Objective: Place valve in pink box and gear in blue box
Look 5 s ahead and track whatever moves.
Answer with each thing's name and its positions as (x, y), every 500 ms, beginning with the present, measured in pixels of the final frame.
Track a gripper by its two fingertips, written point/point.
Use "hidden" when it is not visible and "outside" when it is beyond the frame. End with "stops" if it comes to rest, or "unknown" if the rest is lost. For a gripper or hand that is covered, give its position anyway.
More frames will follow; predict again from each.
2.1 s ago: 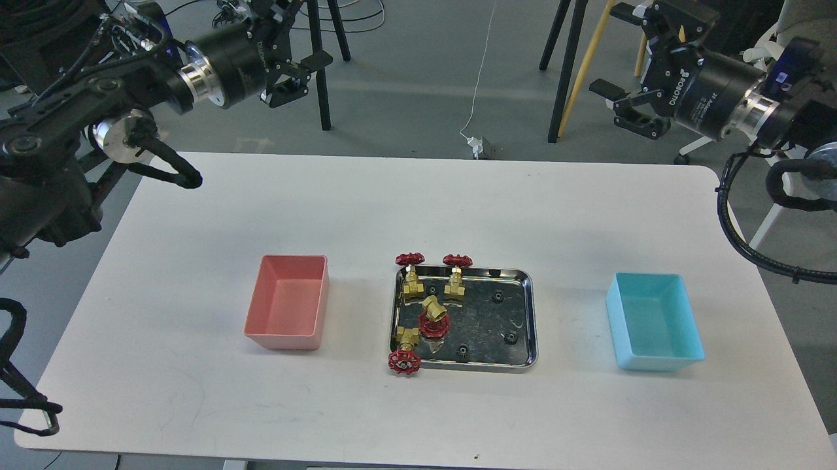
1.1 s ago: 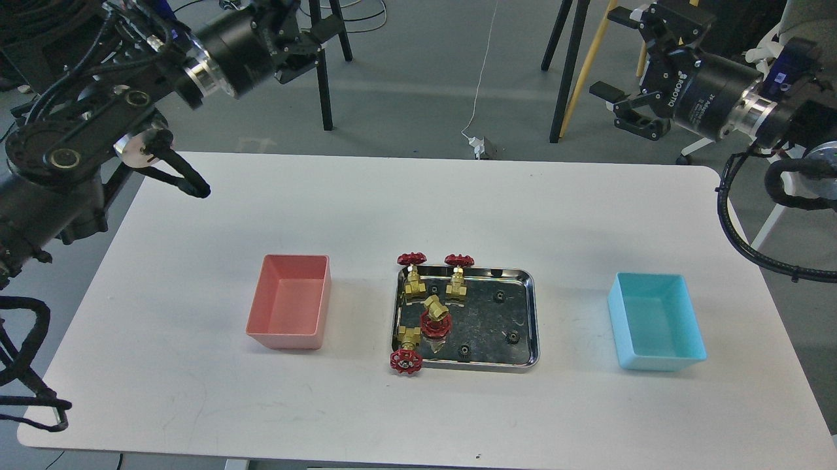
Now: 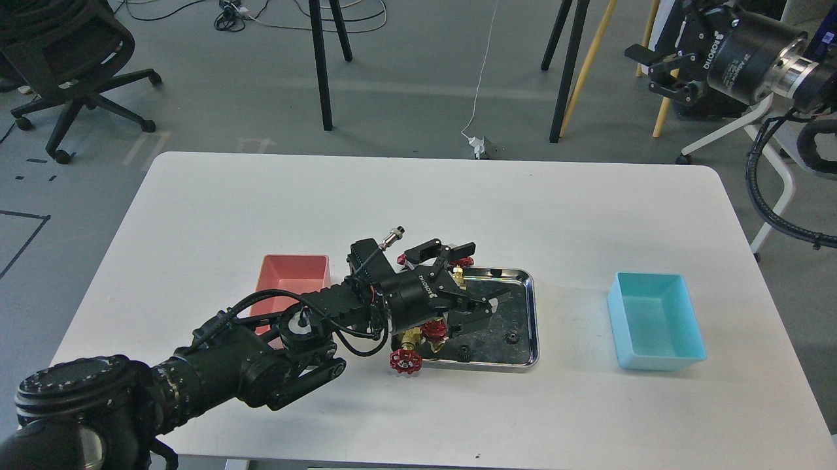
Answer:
brass valve with red handwheel: (434, 317) (434, 317) (434, 317) (435, 317) (411, 309) (332, 282) (280, 273) (297, 317) (301, 326) stops
robot's left gripper: (506, 290)/(472, 251) (463, 303)/(430, 268) (457, 312)/(429, 283) (452, 304)/(437, 289) (459, 305)/(449, 295) (350, 206)/(338, 199) (282, 254)/(269, 247) (296, 267)/(256, 249) (180, 2)/(171, 44) outside outside
robot's right gripper: outside/(626, 45) outside/(623, 48) outside/(620, 53) outside/(626, 56) outside/(632, 60) outside/(633, 49) outside/(613, 41) outside/(608, 43) (561, 58)/(578, 106) (515, 288)/(553, 269) (499, 339)/(528, 304)

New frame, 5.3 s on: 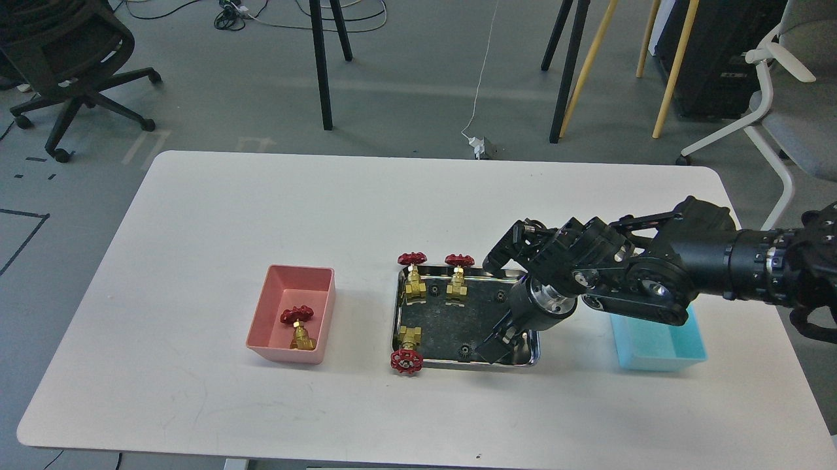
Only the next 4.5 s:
small black gear: hidden hidden hidden hidden hidden (493, 350) (554, 291) (662, 303) (664, 315) (655, 322)
robot's right gripper: (481, 353)/(508, 318) (498, 357)/(519, 325) (501, 350)/(517, 324) (500, 346)/(509, 330) (504, 343)/(508, 335) (503, 337)/(506, 332) (519, 268)/(523, 264) (662, 297)/(668, 294) (656, 310)/(692, 296) (610, 101)/(639, 119)

